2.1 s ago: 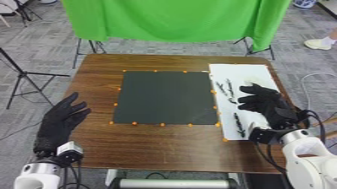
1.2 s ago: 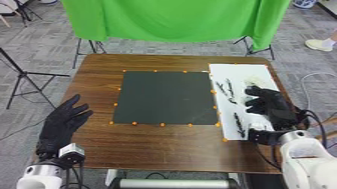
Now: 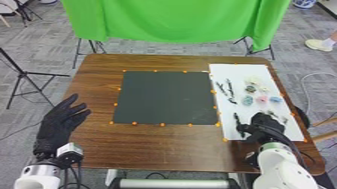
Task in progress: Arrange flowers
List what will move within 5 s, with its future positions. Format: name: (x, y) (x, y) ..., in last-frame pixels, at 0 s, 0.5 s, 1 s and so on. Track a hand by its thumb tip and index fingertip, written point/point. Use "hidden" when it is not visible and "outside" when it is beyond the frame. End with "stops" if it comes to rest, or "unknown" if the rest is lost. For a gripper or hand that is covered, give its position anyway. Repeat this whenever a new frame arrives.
right hand: (236, 128)/(252, 119) (232, 134)/(242, 121) (234, 134)/(243, 120) (234, 129)/(240, 115) (240, 124)/(248, 112) (246, 120)/(257, 109) (238, 123)/(250, 112) (234, 124)/(245, 112) (233, 121)/(243, 110) (234, 121)/(242, 111) (234, 122)/(241, 113)

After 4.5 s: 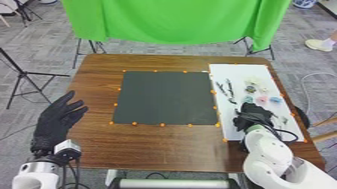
single leafy green sprig: (241, 120) (241, 120) (241, 120) (234, 110) (226, 98) hidden hidden hidden hidden (137, 113) (137, 115)
left hand: (73, 91)/(83, 102) (72, 92)/(82, 103) (71, 93)/(81, 104) (67, 93)/(77, 104) (62, 92)/(72, 103) (55, 91)/(66, 102) (60, 86)/(70, 97) (75, 75)/(85, 86) (76, 72)/(85, 84) (75, 72)/(85, 83) (66, 76)/(76, 87)
right hand: (234, 121)/(242, 111) (234, 122)/(241, 113) (234, 122)/(240, 114) (228, 113)/(233, 105) (219, 102)/(225, 93) (181, 91)/(186, 81) (139, 91)/(142, 82) (133, 107)/(135, 100) (132, 108)/(135, 101) (130, 107)/(135, 99) (126, 107)/(133, 94)

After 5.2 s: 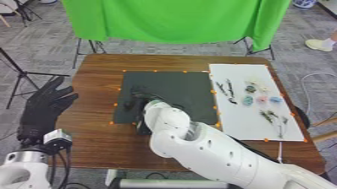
branching sprig with green tufts: (275, 122) hidden hidden hidden (275, 122) (275, 122) (275, 122) (275, 122) (275, 118) (273, 108) (247, 88)
left hand: (63, 77)/(73, 88) (65, 86)/(75, 97) (67, 95)/(77, 106) (69, 100)/(78, 111) (70, 100)/(79, 111) (70, 100)/(79, 111) (70, 100)/(79, 111) (71, 98)/(80, 109) (70, 99)/(80, 109) (69, 99)/(78, 110) (65, 99)/(75, 110)
right hand: (125, 107)/(132, 92) (166, 105)/(177, 92) (207, 104)/(221, 91) (245, 108)/(261, 98) (267, 120)/(285, 110) (273, 127)/(287, 116) (273, 131)/(284, 119) (272, 129)/(279, 120) (274, 124)/(278, 117) (271, 114)/(275, 107) (248, 95)/(251, 88)

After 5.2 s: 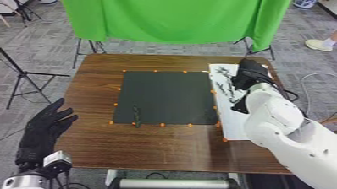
branching sprig with green tufts: (231, 78) (180, 82) (159, 108) (154, 111) stops
left hand: (63, 99)/(73, 110) (71, 95)/(80, 106) (79, 90)/(88, 101) (80, 91)/(88, 102) (79, 92)/(88, 103) (78, 95)/(86, 106) (77, 97)/(85, 108) (78, 96)/(87, 107) stops
right hand: (232, 85)/(235, 78) (177, 84)/(181, 79) (160, 112)/(162, 106) (157, 114)/(160, 107) (162, 109)/(166, 101) (175, 95)/(185, 87) (188, 85)/(202, 77) (201, 90)/(211, 81) (214, 95)/(221, 85) (222, 96)/(226, 88) (226, 96)/(228, 90)

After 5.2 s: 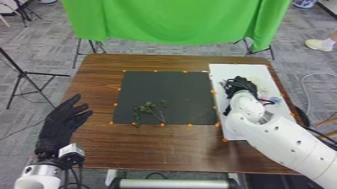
forked dark green sprig: (229, 91) (225, 85) (221, 75) (199, 82) (188, 100) (185, 107) (185, 110) stops
right hand: (227, 96)/(229, 90) (226, 90)/(229, 84) (224, 80)/(226, 73) (202, 87)/(204, 80) (191, 103)/(193, 96) (190, 111)/(192, 104) (189, 115)/(192, 108) (189, 114)/(193, 106) (201, 99)/(211, 90) (229, 90)/(238, 81) (244, 95)/(250, 87)

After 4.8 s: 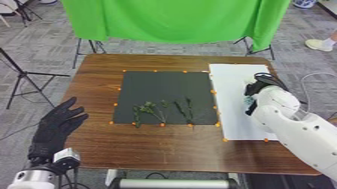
teal flower head: (249, 100) hidden hidden hidden hidden (207, 80) (179, 80) hidden hidden hidden hidden
left hand: (75, 98)/(84, 109) (76, 97)/(84, 108) (76, 96)/(85, 107) (77, 96)/(85, 106) (69, 97)/(78, 108) (62, 98)/(71, 109) (52, 98)/(62, 109) (59, 90)/(68, 101) (76, 78)/(83, 89) (78, 82)/(84, 93) (82, 86)/(87, 97)
right hand: (245, 94)/(251, 86) (243, 97)/(248, 89) (242, 100)/(246, 93) (241, 102)/(243, 97) (225, 92)/(228, 87) (210, 82)/(213, 77) (163, 81)/(167, 76) (119, 97)/(123, 89) (131, 107)/(134, 99) (128, 110)/(131, 101) (123, 108)/(130, 96)

